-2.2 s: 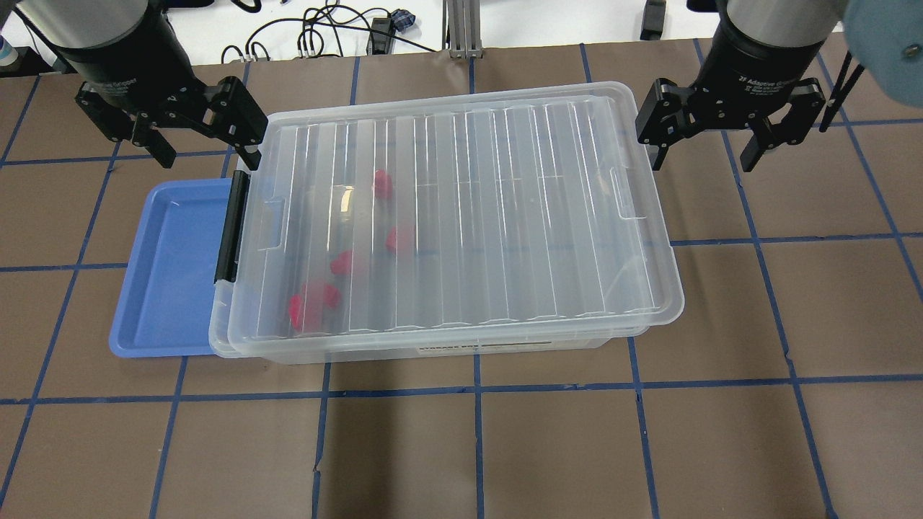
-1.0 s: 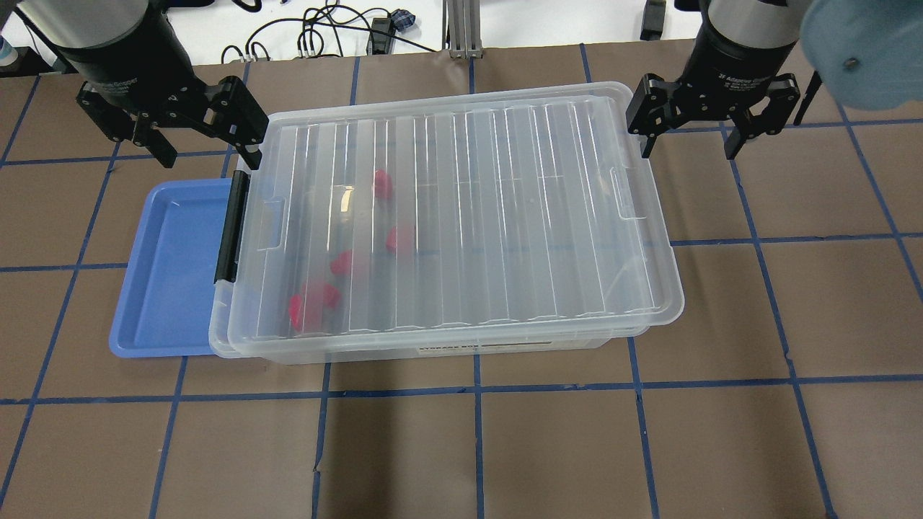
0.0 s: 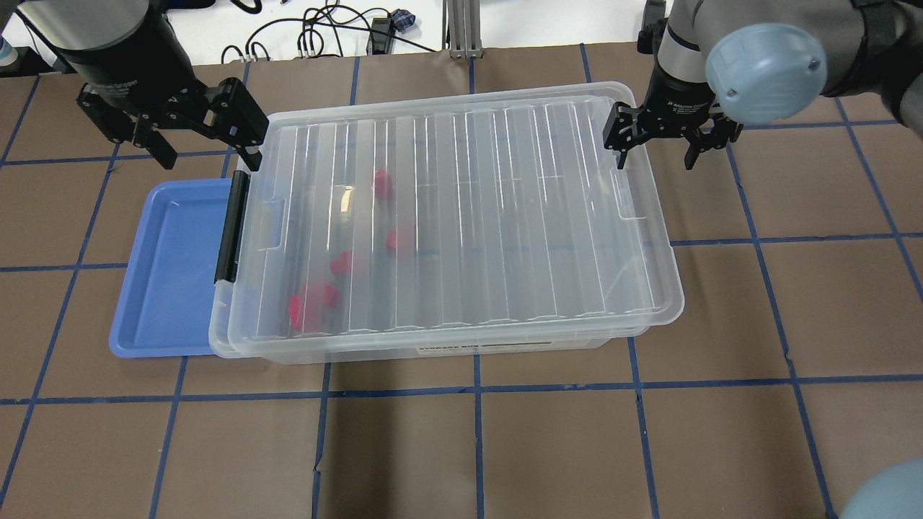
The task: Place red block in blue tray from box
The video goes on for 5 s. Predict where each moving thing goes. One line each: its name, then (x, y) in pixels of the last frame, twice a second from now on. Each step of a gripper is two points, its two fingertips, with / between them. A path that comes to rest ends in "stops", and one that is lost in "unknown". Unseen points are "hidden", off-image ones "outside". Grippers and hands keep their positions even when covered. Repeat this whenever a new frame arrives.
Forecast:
clear plastic box lid: (451, 215) (454, 215) (456, 215) (459, 215) (478, 214) (507, 212) (536, 210) (560, 208) (579, 208) (586, 208) (590, 208)
robot's left gripper: (177, 163)/(255, 164) (176, 163)/(255, 164) (176, 163)/(255, 163) (176, 163)/(255, 164) (176, 163)/(254, 164) (176, 165)/(254, 166) (202, 168)/(277, 169) (234, 167)/(302, 172) (260, 186)/(318, 198) (281, 217)/(332, 232) (303, 241)/(351, 254)
robot's right gripper: (623, 164)/(685, 165) (626, 166)/(687, 167) (629, 169)/(690, 170) (642, 168)/(704, 170) (662, 165)/(724, 167) (692, 161)/(754, 163) (722, 159)/(784, 159) (749, 160)/(812, 156) (769, 162)/(832, 156) (778, 162)/(841, 157) (782, 162)/(845, 158)

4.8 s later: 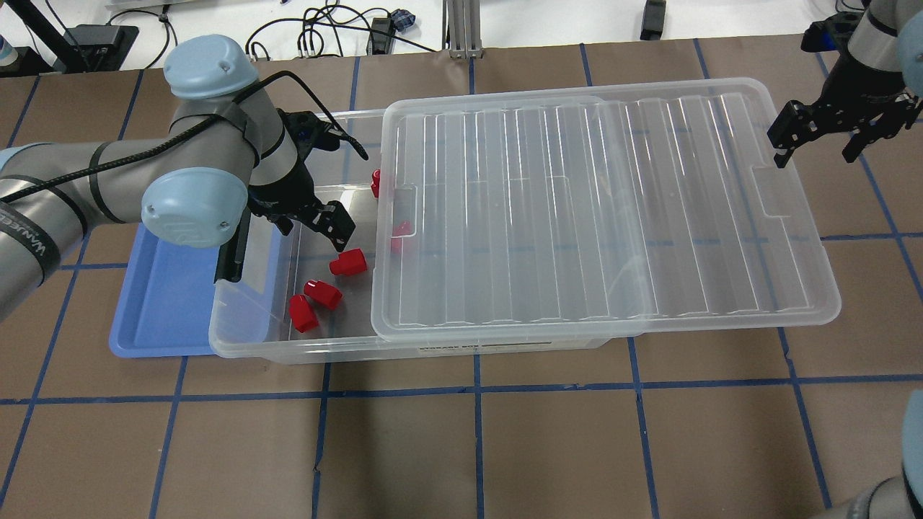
red block: (348, 264) (348, 264) (348, 264) (348, 264) (347, 264) (346, 264) (340, 262) (331, 250) (314, 232) (279, 210) (241, 226)
robot's left gripper: (293, 232)/(342, 246) (312, 250)/(358, 263) (317, 250)/(361, 263) (314, 251)/(358, 264) (318, 259)/(361, 271) (322, 258)/(362, 269) (332, 256)/(355, 265) (330, 246)/(346, 252) (320, 231)/(337, 236) (280, 209)/(300, 213) (176, 214)/(197, 213)
robot's right gripper: (781, 163)/(845, 158) (782, 162)/(846, 157) (786, 162)/(851, 156) (789, 161)/(855, 155) (802, 143)/(871, 137) (820, 121)/(896, 112) (817, 128)/(892, 119) (816, 130)/(891, 122) stops

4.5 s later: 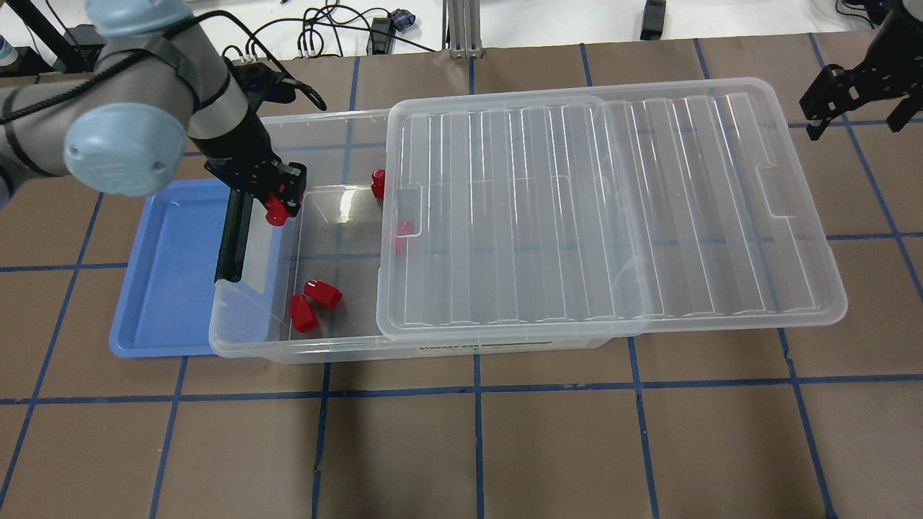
clear plastic box lid: (596, 208) (596, 208) (596, 208) (596, 208) (596, 208) (596, 208) (590, 208) (558, 208) (526, 211) (489, 213) (461, 214)
red block: (277, 209) (239, 227) (201, 245) (174, 260) (183, 266) (196, 272) stops
robot's left gripper: (276, 208)/(296, 212) (171, 214)/(192, 214) (152, 241)/(170, 242) (172, 260)/(189, 261) (173, 264)/(192, 265) (137, 241)/(185, 243) (107, 196)/(170, 196) (196, 173)/(270, 170) (224, 173)/(299, 171) (217, 167)/(293, 166) (205, 163)/(282, 161)
robot's right gripper: (814, 134)/(889, 126) (815, 134)/(890, 126) (826, 145)/(897, 138) (840, 162)/(908, 159) (823, 182)/(888, 180) (812, 188)/(877, 186) (801, 187)/(865, 186) (769, 184)/(833, 183) (733, 181)/(797, 181) (697, 180)/(760, 181) (667, 182)/(730, 183)

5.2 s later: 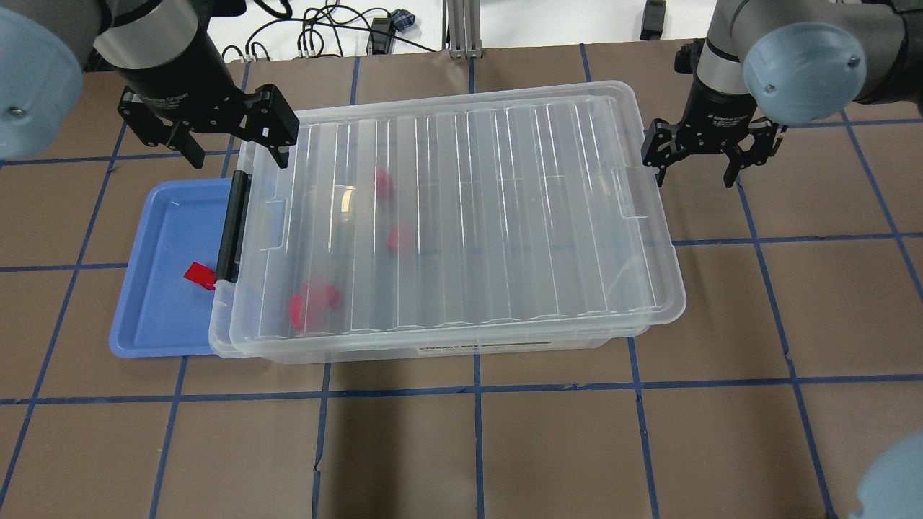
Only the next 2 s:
robot's right gripper: (661, 183)/(724, 183) (663, 175)/(728, 175) (686, 145)/(759, 145) (658, 143)/(735, 140) (635, 170)/(713, 169)

